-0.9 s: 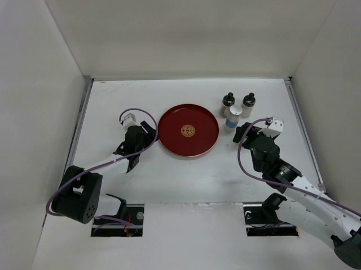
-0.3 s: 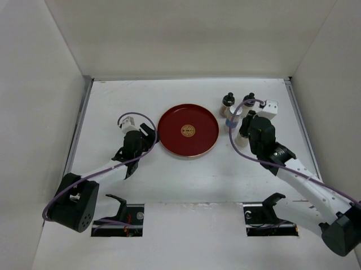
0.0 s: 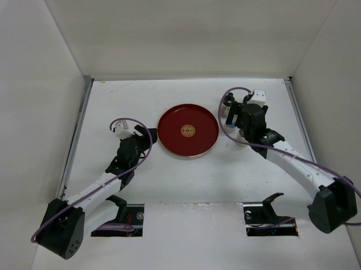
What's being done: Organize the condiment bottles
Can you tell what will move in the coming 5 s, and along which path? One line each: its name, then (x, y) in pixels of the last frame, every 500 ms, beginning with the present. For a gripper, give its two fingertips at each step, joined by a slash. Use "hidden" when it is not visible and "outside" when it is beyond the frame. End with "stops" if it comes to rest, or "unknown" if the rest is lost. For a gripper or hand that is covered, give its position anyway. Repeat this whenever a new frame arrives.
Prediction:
blue-label shaker with silver lid: (233, 118) (233, 118) (233, 118) (221, 107) (195, 106) (180, 108) stops
brown spice bottle with black cap: (227, 105) hidden (227, 105) (227, 105) (227, 105) (227, 105) (227, 105) (227, 105) (227, 105) (209, 105) (200, 107)
robot's left gripper: (145, 135)/(155, 129) (144, 139)/(154, 133) (144, 138)/(154, 132) (143, 138)/(153, 132) (139, 141)/(148, 134) (141, 142)/(150, 135) stops
robot's right gripper: (230, 113)/(250, 116) (226, 108)/(244, 109) (227, 107)/(243, 109) (229, 103)/(243, 104) (180, 94)/(193, 92) (171, 101)/(187, 98) (204, 84)/(222, 84) (218, 96)/(236, 97) (222, 99)/(234, 100) (208, 95)/(220, 95) (193, 104)/(207, 103)

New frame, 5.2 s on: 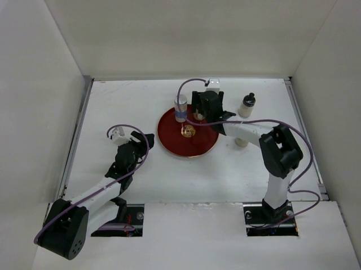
white bottle with black cap: (248, 105) (248, 105) (248, 105) (224, 112) (190, 122) (168, 129) stops
grinder jar with dark top: (244, 136) (244, 136) (244, 136) (244, 136) (244, 136) (244, 136) hidden hidden hidden (192, 126) (191, 127)
robot's right gripper: (195, 102)/(212, 103) (244, 91)/(262, 97) (242, 99)/(254, 102) (232, 88)/(246, 90) (182, 123)/(195, 120) (161, 126)/(178, 121) (239, 117)/(259, 123) (237, 127)/(254, 132) (219, 120)/(233, 121) (186, 121)/(200, 120) (189, 114)/(209, 112)

